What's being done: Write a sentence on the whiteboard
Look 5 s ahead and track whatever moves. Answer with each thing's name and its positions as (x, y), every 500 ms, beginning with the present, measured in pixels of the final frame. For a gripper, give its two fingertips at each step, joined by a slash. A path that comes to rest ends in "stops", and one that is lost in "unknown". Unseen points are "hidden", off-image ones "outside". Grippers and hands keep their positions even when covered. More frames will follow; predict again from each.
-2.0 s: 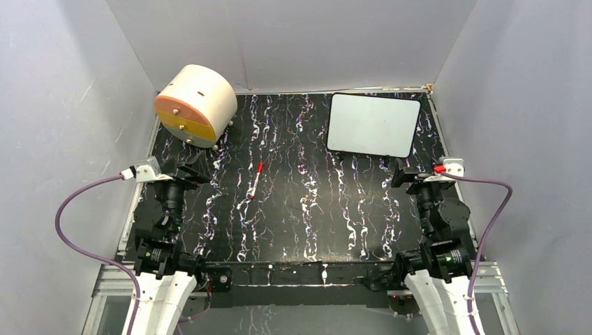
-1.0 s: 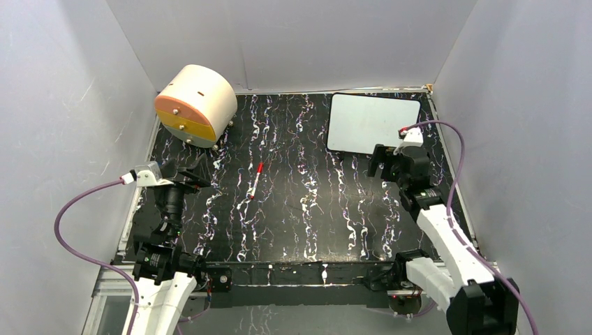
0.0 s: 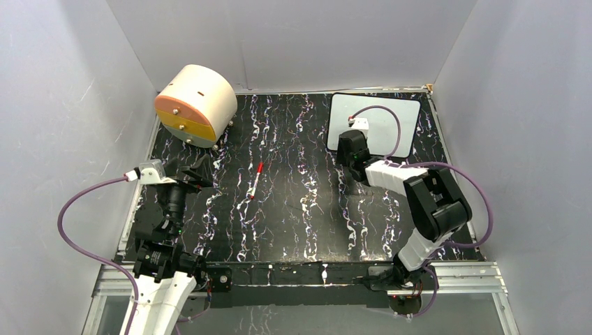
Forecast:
black-framed whiteboard: (373, 125) (373, 125) (371, 126) (356, 138) (340, 148) (331, 155) (326, 158) stops
robot's left gripper: (178, 156)/(206, 153) (179, 157)/(208, 154) (180, 157)/(208, 154) (184, 156)/(213, 155) (203, 155)/(230, 155) (212, 168)/(237, 166) (225, 180)/(248, 177) (236, 179)/(254, 176) (248, 176)/(262, 175) (252, 173)/(260, 173) (252, 176)/(255, 176)
robot's right gripper: (340, 153)/(352, 154) (341, 151)/(346, 152) (340, 152)/(343, 153) (328, 168)/(332, 168) (315, 184)/(318, 183) (307, 192)/(311, 191) (306, 195)/(309, 194) (303, 197)/(317, 192) (310, 195)/(331, 189) (313, 193)/(338, 186) (314, 192)/(339, 186)

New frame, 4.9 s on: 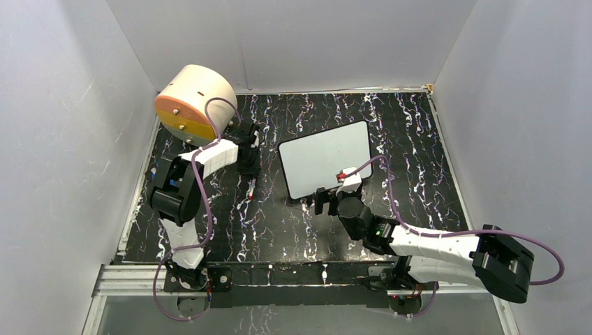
white marker pen: (253, 183) (250, 187) (249, 188) (250, 186) (259, 182) (267, 177) (275, 172) (280, 171) (282, 170) (283, 172) (298, 173)
red marker cap: hidden hidden hidden (250, 168) (254, 165) (258, 160) (265, 157) (268, 156) (270, 157) (269, 160) (283, 164)
robot's left gripper: (253, 176)/(256, 176) (247, 180)/(251, 180) (248, 180)/(250, 180) (247, 182)/(249, 182) (256, 174)/(257, 173) (264, 170)/(265, 169) (272, 165)/(272, 164) (275, 164)/(276, 162) (278, 165)/(278, 163) (278, 167)/(279, 163) (261, 157)/(273, 152)
robot's right gripper: (314, 192)/(339, 186) (314, 192)/(339, 186) (313, 193)/(338, 186) (307, 196)/(330, 185) (293, 198)/(313, 185) (284, 195)/(302, 182) (277, 185)/(294, 174) (276, 177)/(285, 171) (280, 172)/(283, 169) (283, 172)/(285, 170) (299, 170)/(301, 168)

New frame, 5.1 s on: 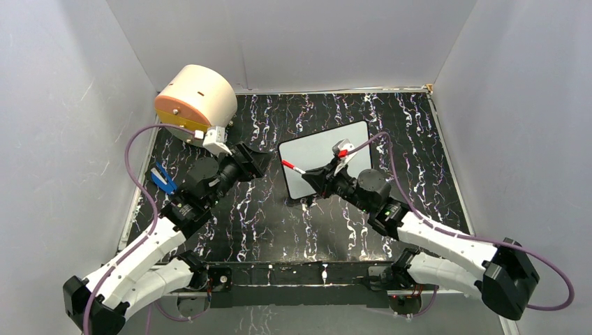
white marker pen: (303, 173) (309, 187) (310, 196) (309, 199) (309, 201) (308, 202) (314, 197) (321, 190) (327, 181) stops
red marker cap: (288, 165) (292, 182) (292, 193) (292, 198) (290, 201) (289, 203) hidden hidden hidden hidden (244, 180)
robot's left gripper: (256, 155)/(272, 153) (255, 159)/(274, 173) (281, 180)/(288, 201) (293, 191)/(295, 207) (296, 198)/(296, 208) (294, 206)/(294, 208) (288, 199)/(288, 202) (267, 174)/(268, 176) (248, 172)/(250, 172) (245, 179)/(247, 179) (241, 179)/(248, 178)
robot's right gripper: (302, 174)/(304, 172) (308, 188)/(309, 186) (310, 197)/(311, 194) (309, 201)/(310, 199) (305, 201)/(306, 198) (304, 204)/(305, 201) (311, 201)/(311, 198) (321, 191)/(322, 189) (327, 183)/(329, 180) stops

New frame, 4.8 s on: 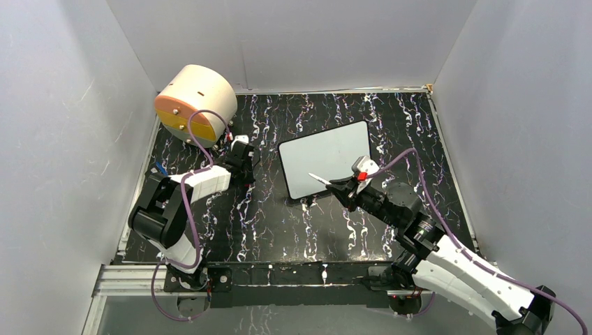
white marker pen: (326, 182) (324, 183) (322, 175) (318, 174) (314, 173) (311, 172) (306, 171) (301, 170) (296, 171) stops
robot's left gripper: (243, 178)/(247, 177) (238, 168)/(251, 166) (252, 149)/(268, 148) (275, 145)/(283, 148) (282, 147)/(286, 150) stops
robot's right gripper: (326, 184)/(328, 181) (324, 185)/(325, 183) (321, 175)/(323, 173) (320, 173)/(322, 171) (315, 173)/(317, 171) (311, 169)/(314, 168) (307, 165)/(310, 163) (304, 164)/(306, 162) (299, 163)/(302, 161) (296, 163)/(299, 161) (294, 162)/(296, 160)

